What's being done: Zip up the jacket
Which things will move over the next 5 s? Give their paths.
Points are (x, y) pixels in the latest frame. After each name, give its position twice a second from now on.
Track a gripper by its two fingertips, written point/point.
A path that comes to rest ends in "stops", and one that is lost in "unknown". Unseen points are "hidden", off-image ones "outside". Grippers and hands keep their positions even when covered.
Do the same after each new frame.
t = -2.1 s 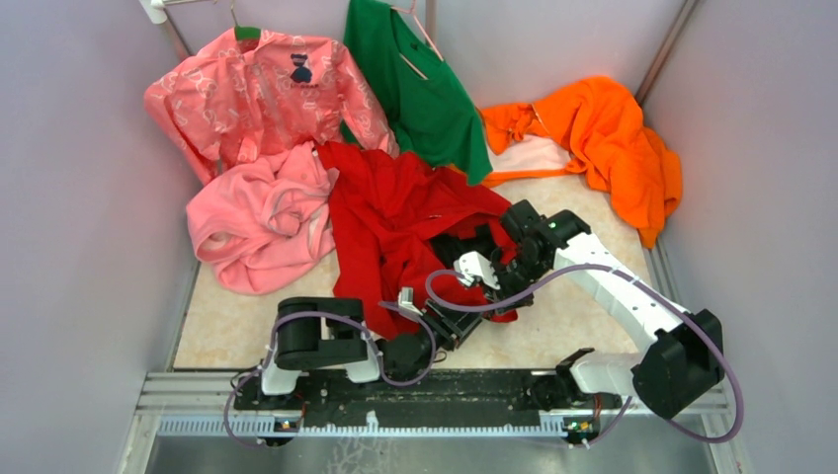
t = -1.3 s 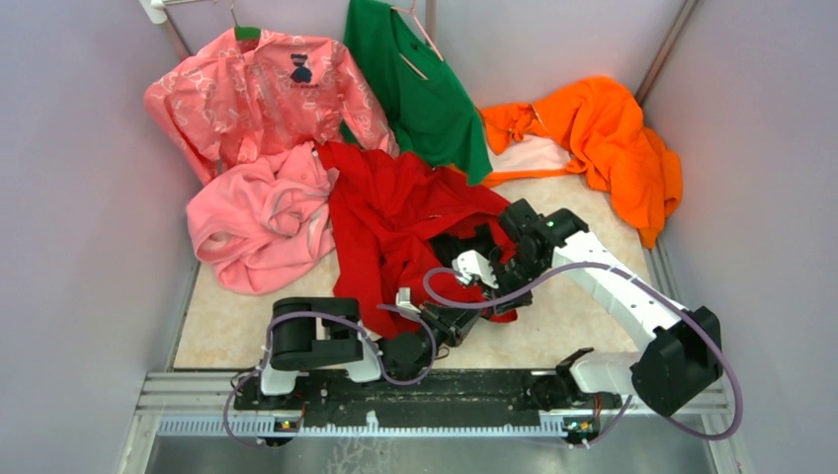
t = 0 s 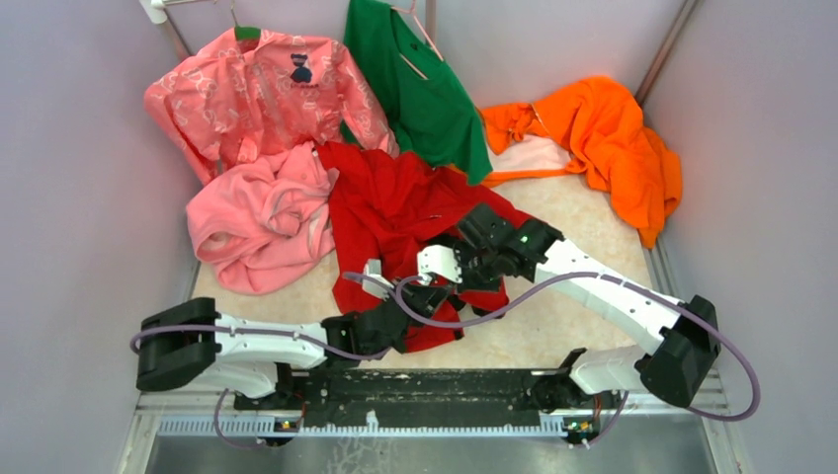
robot's left gripper: (449, 287)/(449, 287) (435, 297)/(448, 295) (446, 299)/(456, 303) (443, 291)/(451, 293) (445, 292)/(452, 293) (452, 293)/(454, 293) (453, 291)/(453, 291) (452, 287)/(452, 287) (454, 286)/(454, 286) (450, 288)/(450, 288) (452, 280)/(452, 280)

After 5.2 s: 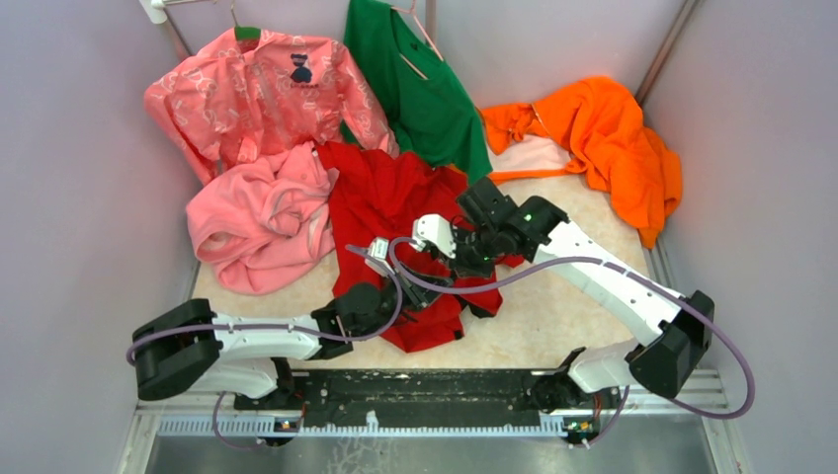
robot's left gripper: (451, 280)/(451, 280) (446, 295)/(446, 295) (449, 296)/(456, 298) (450, 287)/(461, 300) (460, 288)/(460, 288) (459, 292)/(459, 292) (459, 314)/(459, 314) (447, 319)/(454, 340) (398, 260)/(425, 268) (383, 246)/(413, 234) (405, 217)/(405, 217)
robot's right gripper: (462, 272)/(462, 272) (476, 258)/(476, 258) (473, 266)/(473, 266) (469, 277)/(469, 277) (469, 275)/(469, 275) (474, 272)/(474, 272) (470, 291)/(470, 291) (482, 328)/(482, 328) (494, 338)/(494, 338) (493, 333)/(493, 333) (492, 329)/(492, 329)

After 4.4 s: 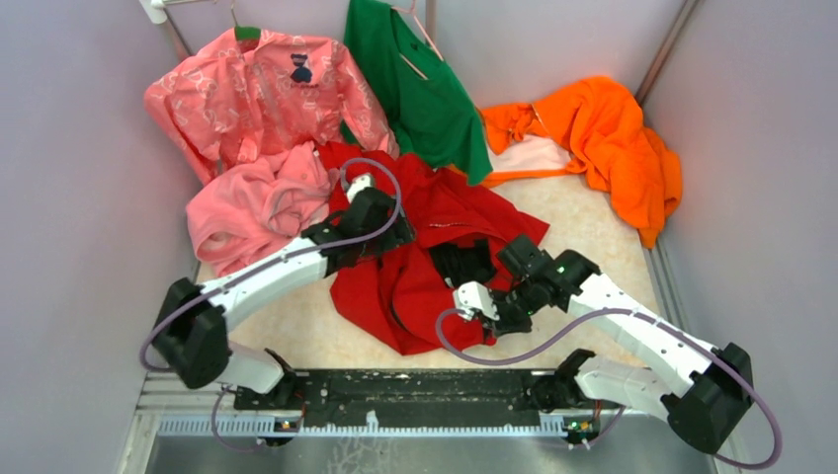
red jacket with black lining: (420, 250) (422, 250) (444, 193) (427, 229) (424, 236) (425, 235) (426, 234) (427, 234) (427, 234) (425, 232) (422, 229)
robot's left gripper: (384, 241)/(412, 230) (400, 232)/(400, 232) (454, 80)/(454, 80) (401, 198)/(410, 200) (361, 192)/(386, 202) (431, 290)/(447, 296) (461, 292)/(477, 294) (476, 291)/(495, 306) (488, 295)/(514, 309) (485, 300)/(485, 300) (472, 248)/(472, 248)
robot's right gripper: (493, 334)/(493, 334) (493, 331)/(493, 331) (464, 271)/(464, 271) (461, 309)/(461, 309) (471, 320)/(471, 320) (478, 328)/(478, 328) (489, 353)/(478, 332) (527, 258)/(537, 244) (534, 249)/(549, 238) (533, 249)/(548, 238) (512, 270)/(522, 251)

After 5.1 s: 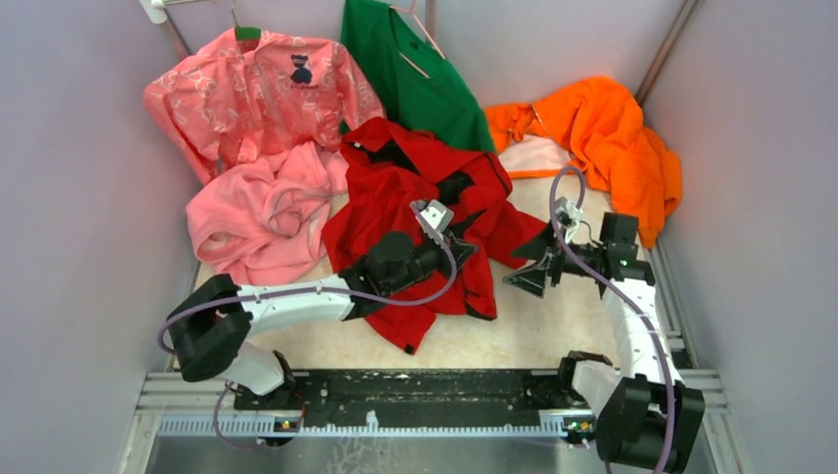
robot's left gripper: (477, 244)/(477, 244) (491, 231)/(491, 231) (491, 238)/(491, 238) (482, 234)/(490, 244) (458, 247)/(470, 254) (474, 258)/(482, 261) (472, 264)/(472, 264) (477, 256)/(477, 256) (478, 256)/(478, 256) (479, 259)/(479, 259) (458, 253)/(463, 263)
robot's right gripper: (504, 276)/(511, 253) (485, 278)/(492, 253) (480, 273)/(481, 262) (480, 271)/(480, 271) (478, 271)/(478, 271) (476, 275)/(476, 275) (480, 281)/(485, 260) (497, 275)/(504, 246) (481, 283)/(487, 259) (475, 271)/(475, 267) (476, 263)/(476, 263)

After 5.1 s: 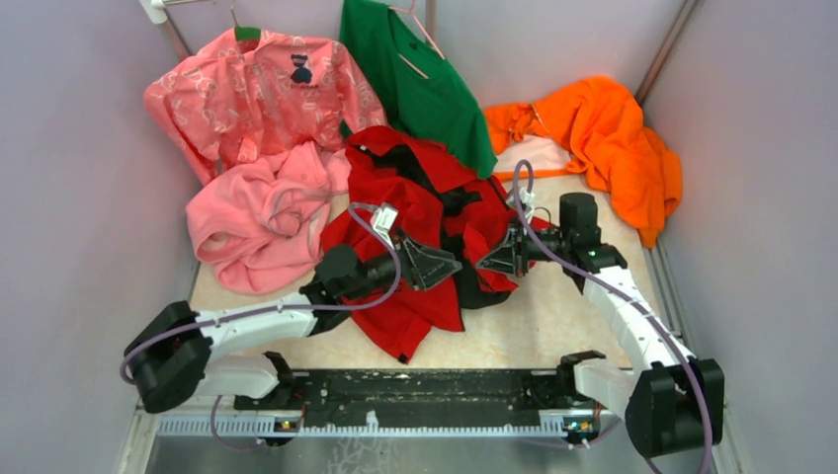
robot's left gripper: (455, 257)/(461, 264) (447, 289)/(462, 285) (458, 284)/(463, 282) (449, 274)/(449, 274) (433, 271)/(440, 267) (440, 284)/(447, 281) (447, 299)/(455, 291) (461, 286)/(464, 282) (455, 283)/(459, 279) (417, 249)/(433, 276) (449, 298)/(454, 328)
robot's right gripper: (475, 262)/(475, 262) (455, 255)/(455, 255) (451, 252)/(451, 252) (450, 252)/(450, 252) (449, 255)/(449, 255) stops

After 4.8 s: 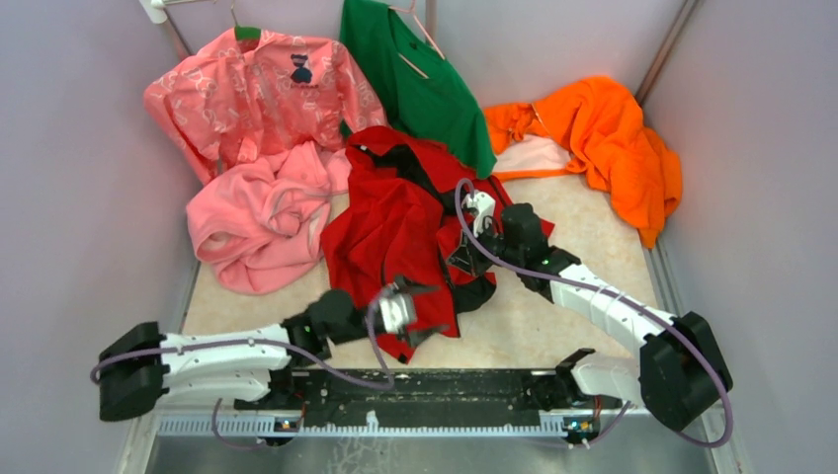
robot's left gripper: (439, 287)/(449, 320) (458, 284)/(461, 305) (453, 276)/(457, 293) (453, 276)/(456, 289) (455, 277)/(457, 289) (457, 281)/(458, 290) (458, 281)/(458, 282) (456, 280)/(456, 280) (452, 283)/(452, 283) (448, 279)/(450, 282) (444, 274)/(449, 280)

